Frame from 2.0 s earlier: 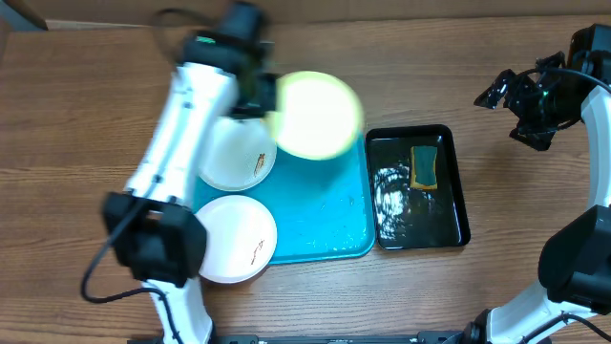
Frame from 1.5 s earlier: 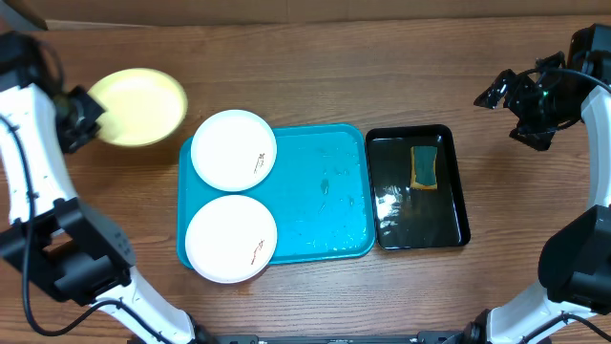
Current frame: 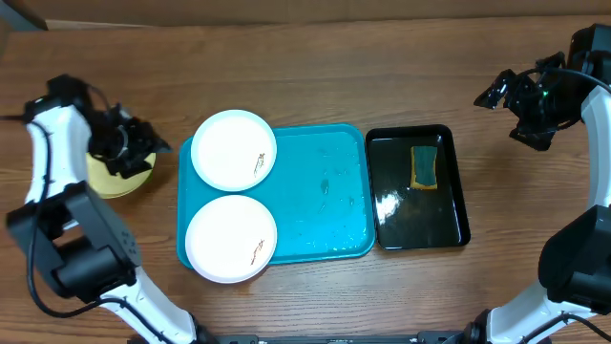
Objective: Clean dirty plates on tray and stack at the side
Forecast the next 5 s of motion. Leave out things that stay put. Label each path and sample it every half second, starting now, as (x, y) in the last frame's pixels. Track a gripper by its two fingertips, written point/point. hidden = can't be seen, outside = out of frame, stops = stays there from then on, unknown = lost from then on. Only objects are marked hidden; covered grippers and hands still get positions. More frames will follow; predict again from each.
white plate: (234, 150) (234, 150) (238, 149) (268, 156) (304, 165) (318, 168) stops
robot's left gripper: (154, 165)/(172, 149) (176, 159)/(199, 149) (194, 168)/(206, 162) (226, 171)/(234, 168) (270, 177)/(283, 174) (259, 168)/(272, 165) (215, 191)/(231, 185) (197, 272)/(218, 252) (181, 285)/(194, 265) (194, 273)/(200, 265) (191, 254)/(199, 245)

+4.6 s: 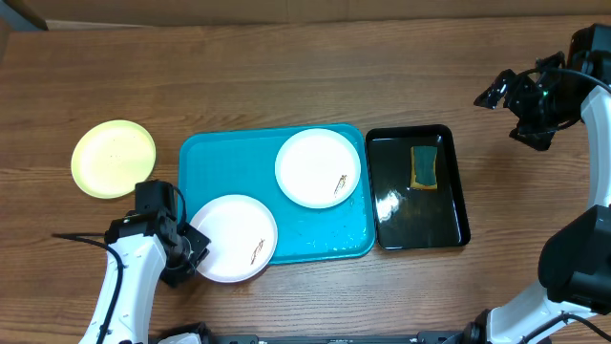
pinkish white plate: (232, 238) (235, 233) (234, 226) (232, 214) (231, 202) stops
robot's left gripper: (193, 267)/(200, 259) (192, 255)/(202, 245) (203, 277)/(216, 265) (210, 256)/(210, 256) (203, 233)/(203, 233) (190, 245)/(210, 221) (219, 149)/(245, 140) (262, 157)/(281, 155) (271, 165)/(284, 164) (282, 161)/(283, 161) (285, 162)/(286, 162)
robot's right gripper: (475, 104)/(509, 133) (475, 104)/(509, 133) (475, 104)/(509, 133) (475, 104)/(509, 133) (475, 104)/(509, 133) (475, 104)/(509, 133) (475, 104)/(509, 133) (475, 104)/(509, 133) (475, 104)/(509, 133) (475, 103)/(510, 132) (478, 92)/(512, 120)

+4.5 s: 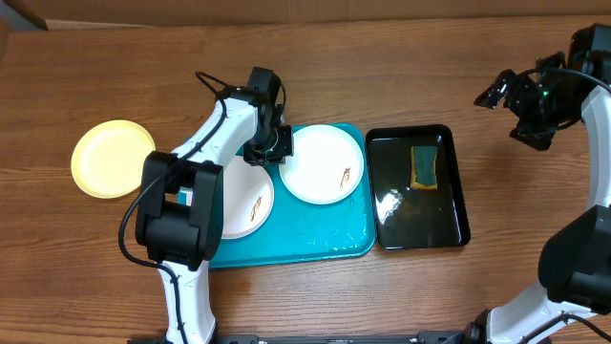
green and yellow sponge: (424, 167) (424, 167) (424, 167) (424, 167) hidden (425, 173) (425, 173) (425, 173) (425, 175) (426, 177) (425, 180)
robot's right gripper: (475, 103)/(510, 132) (478, 92)/(512, 120) (428, 131)/(468, 142) (409, 173)/(443, 177) (421, 185)/(425, 186) (406, 177)/(442, 180) (404, 155)/(438, 158) (406, 156)/(436, 159) (406, 155)/(434, 158) (408, 161)/(432, 164) (407, 174)/(435, 177)

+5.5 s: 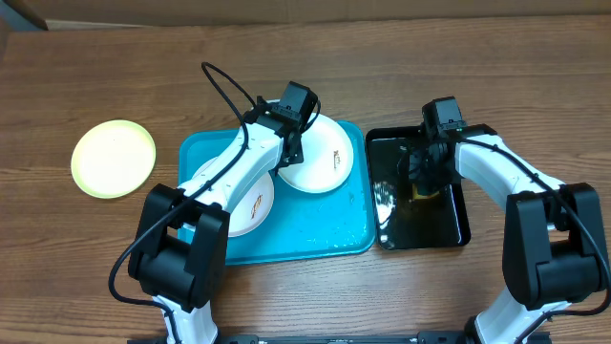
green and yellow sponge: (425, 183) (422, 184) (419, 185) (411, 183) (383, 163) (355, 144) (333, 129) hidden hidden hidden (348, 164)
robot's left gripper: (269, 155)/(269, 155) (267, 154)/(267, 154) (270, 155)/(270, 155) (274, 155)/(274, 155) (279, 159)/(279, 159) stops
robot's right gripper: (419, 176)/(423, 176) (420, 165)/(420, 165) (415, 176)/(416, 176) (406, 174)/(406, 175) (355, 144)/(356, 144) (332, 135)/(333, 135) (336, 130)/(336, 130) (340, 127)/(341, 127) (343, 132)/(344, 132) (337, 140)/(347, 137) (337, 150)/(349, 146)

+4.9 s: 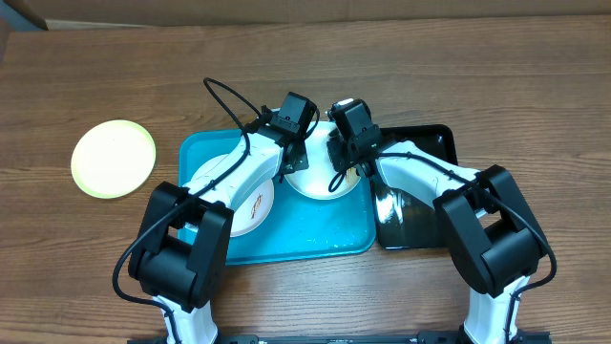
green and yellow sponge: (347, 163) (348, 166) (347, 169) (334, 177) (329, 177) (350, 171) (365, 159) (358, 151) (344, 152) (350, 171) (353, 184)
robot's right gripper: (338, 149)/(349, 145) (342, 153)/(345, 152) (344, 160)/(347, 160) (331, 175)/(333, 175) (331, 161)/(332, 161) (346, 170)/(347, 171) (361, 157)/(362, 157) (353, 150)/(354, 150) (339, 147)/(340, 147) (349, 170)/(349, 170) (351, 187)/(352, 187)

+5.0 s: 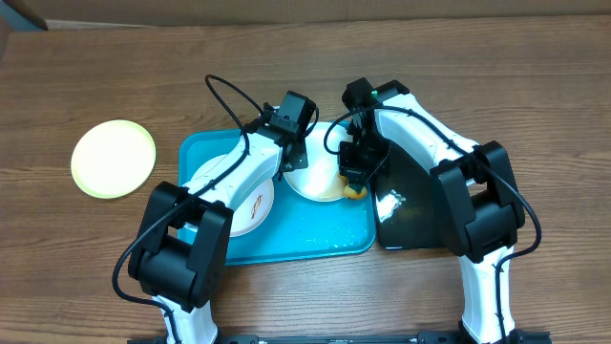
white plate: (324, 161) (324, 161) (324, 160) (324, 160) (324, 160) (323, 160) (320, 160) (306, 142) stops
green and yellow sponge: (353, 184) (350, 186) (338, 190) (327, 191) (344, 184) (374, 148) (414, 155) (394, 177) (388, 178) (401, 174) (414, 170)
robot's left gripper: (281, 158)/(281, 158) (281, 158)/(281, 158) (281, 157)/(281, 157) (281, 157)/(281, 157) (281, 158)/(281, 158) (281, 158)/(281, 158) (276, 157)/(276, 157) (268, 141)/(268, 141) (264, 140)/(264, 140) (260, 139)/(260, 139) (262, 138)/(265, 137)
robot's right gripper: (351, 187)/(352, 187) (350, 188)/(350, 189) (329, 196)/(329, 196) (324, 195)/(325, 195) (344, 193)/(345, 193) (371, 146)/(371, 147) (412, 155)/(413, 155) (391, 176)/(392, 176) (383, 177)/(384, 177) (421, 149)/(422, 149) (423, 148)/(431, 149)

